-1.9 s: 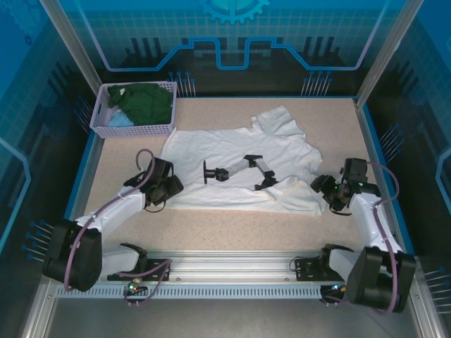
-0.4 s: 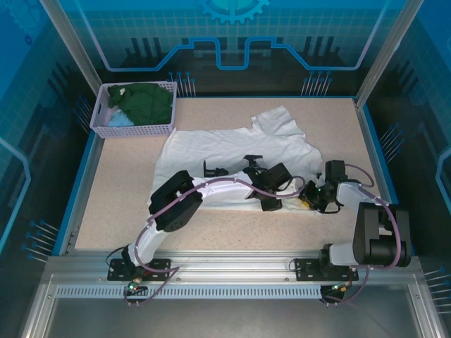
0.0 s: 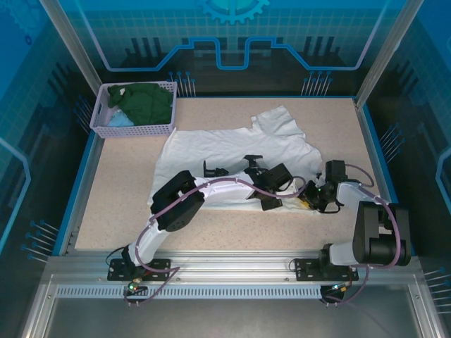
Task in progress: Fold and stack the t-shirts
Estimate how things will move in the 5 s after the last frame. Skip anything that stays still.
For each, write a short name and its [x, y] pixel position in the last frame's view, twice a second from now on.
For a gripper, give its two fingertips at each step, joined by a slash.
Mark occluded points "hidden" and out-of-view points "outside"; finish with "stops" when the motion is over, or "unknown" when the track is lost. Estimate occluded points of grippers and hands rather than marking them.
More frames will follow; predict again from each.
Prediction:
white t-shirt with black print: [243, 168] [243, 168] [243, 168] [243, 168] [243, 168] [244, 168] [246, 172] [249, 176] [251, 179] stops
robot's left gripper: [274, 199]/[274, 200] [271, 193]/[271, 194] [265, 177]/[266, 178] [254, 152]/[264, 157] [215, 165]/[232, 168] [161, 195]/[174, 185] [168, 199]/[181, 189] [161, 212]/[176, 199] [156, 166]/[170, 152] [155, 159]/[163, 147] [158, 152]/[164, 141]
robot's right gripper: [297, 197]/[301, 201] [298, 198]/[301, 201] [298, 198]/[301, 201] [297, 195]/[303, 201] [299, 181]/[306, 186] [297, 192]/[305, 199] [321, 203]/[328, 215] [331, 196]/[340, 211] [299, 125]/[316, 134] [286, 115]/[300, 119] [283, 116]/[296, 119]

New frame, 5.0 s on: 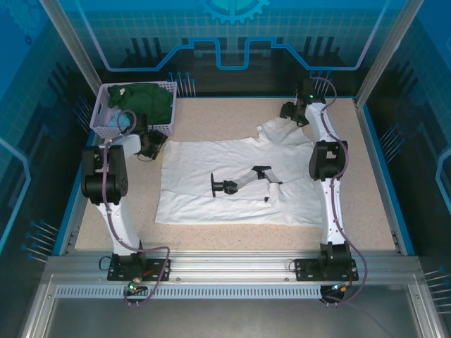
white t-shirt with black print: [251, 179] [251, 179] [251, 179] [251, 179] [251, 179] [251, 178] [250, 181] [249, 187] [248, 192] stops
robot's left gripper: [158, 152]/[164, 141] [161, 145]/[167, 138] [163, 144]/[169, 138] [168, 145]/[172, 142] [170, 140]/[171, 139] [172, 144]/[173, 143] [166, 145]/[167, 145] [164, 160]/[166, 158] [160, 164]/[164, 162] [153, 166]/[161, 160] [183, 166]/[192, 161]
robot's right gripper: [283, 116]/[296, 119] [283, 116]/[292, 118] [285, 117]/[287, 118] [285, 117]/[285, 117] [284, 118]/[284, 118] [287, 116]/[287, 116] [296, 128]/[296, 128] [304, 155]/[304, 155] [305, 180]/[305, 180] [312, 190]/[320, 197] [310, 171]/[313, 174]

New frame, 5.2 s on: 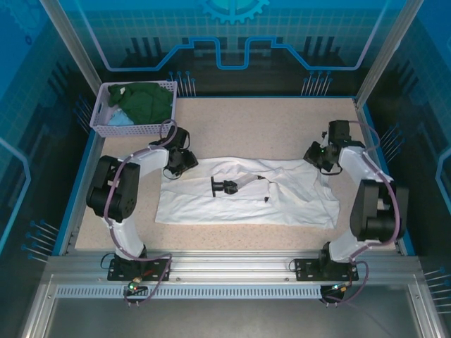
robot's left gripper: [184, 169]/[193, 165] [155, 168]/[164, 162] [173, 153]/[188, 146] [231, 161]/[244, 157] [230, 165]/[244, 162] [230, 164]/[244, 163] [230, 164]/[245, 162] [229, 165]/[245, 162] [227, 165]/[244, 162] [211, 155]/[225, 151] [167, 172]/[178, 164]
robot's right gripper: [306, 159]/[308, 160] [314, 162]/[317, 165] [314, 153]/[321, 161] [279, 161]/[289, 166] [275, 164]/[285, 167] [279, 167]/[285, 168] [281, 169]/[281, 169] [276, 173]/[276, 173] [262, 201]/[270, 201] [285, 171]/[295, 176] [305, 161]/[312, 166]

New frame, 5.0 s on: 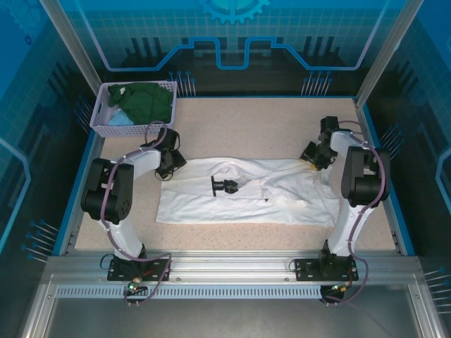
white t-shirt with black print: [248, 192] [252, 188] [252, 187] [252, 187] [254, 186] [254, 183] [253, 179] [244, 169] [238, 162] [238, 161] [247, 165]
robot's left gripper: [168, 172]/[179, 164] [153, 173]/[167, 161] [175, 155]/[187, 148] [166, 168]/[177, 160] [164, 163]/[177, 152] [175, 167]/[193, 156] [164, 187]/[187, 178] [162, 192]/[186, 183] [181, 206]/[198, 201] [193, 207]/[210, 203] [222, 223]/[239, 220]
robot's right gripper: [304, 161]/[311, 166] [309, 150]/[319, 160] [320, 142]/[325, 147] [326, 156]/[330, 160] [329, 151]/[336, 159] [305, 162]/[313, 167] [294, 150]/[303, 155] [263, 122]/[273, 126] [278, 115]/[289, 121] [291, 155]/[298, 160] [294, 132]/[301, 139]

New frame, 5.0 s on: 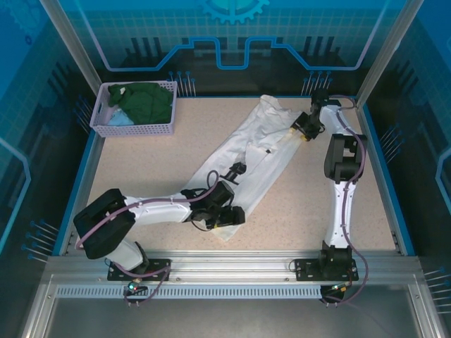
white t-shirt with black print: [248, 165] [247, 165] [247, 165] [256, 167] [260, 171] [259, 174] [256, 175] [249, 174] [244, 173] stops
robot's left gripper: [222, 224]/[241, 221] [225, 185]/[248, 181] [190, 199]/[206, 194] [212, 211]/[227, 206] [222, 219]/[242, 215] [244, 131]/[253, 128] [245, 130]/[252, 126] [219, 132]/[227, 126] [209, 117]/[224, 106] [215, 175]/[228, 171] [201, 239]/[210, 236]
robot's right gripper: [293, 131]/[301, 137] [297, 132]/[307, 142] [279, 169]/[287, 174] [286, 169]/[294, 174] [307, 158]/[315, 165] [300, 135]/[305, 139] [289, 130]/[293, 134] [259, 123]/[265, 127] [267, 111]/[277, 119] [278, 179]/[289, 185] [280, 235]/[289, 239]

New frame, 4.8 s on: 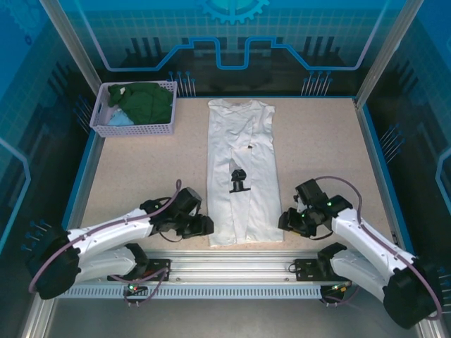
white t-shirt with black print: [244, 173] [244, 173] [244, 173] [244, 173] [244, 173] [244, 177] [244, 168] [244, 157] [243, 153] stops
robot's left gripper: [200, 232]/[211, 230] [205, 244]/[213, 241] [208, 245]/[212, 244] [211, 243]/[212, 243] [208, 241]/[208, 241] [202, 248]/[203, 248] [214, 220]/[214, 220] [215, 168]/[216, 168] [211, 161]/[212, 161] [210, 155]/[210, 155] [198, 148]/[209, 140]
robot's right gripper: [281, 227]/[291, 230] [277, 237]/[286, 240] [280, 237]/[284, 239] [283, 239]/[283, 239] [283, 235]/[283, 235] [288, 247]/[288, 247] [283, 221]/[283, 221] [281, 171]/[281, 171] [274, 155]/[274, 155] [275, 156]/[275, 156] [279, 155]/[285, 160]

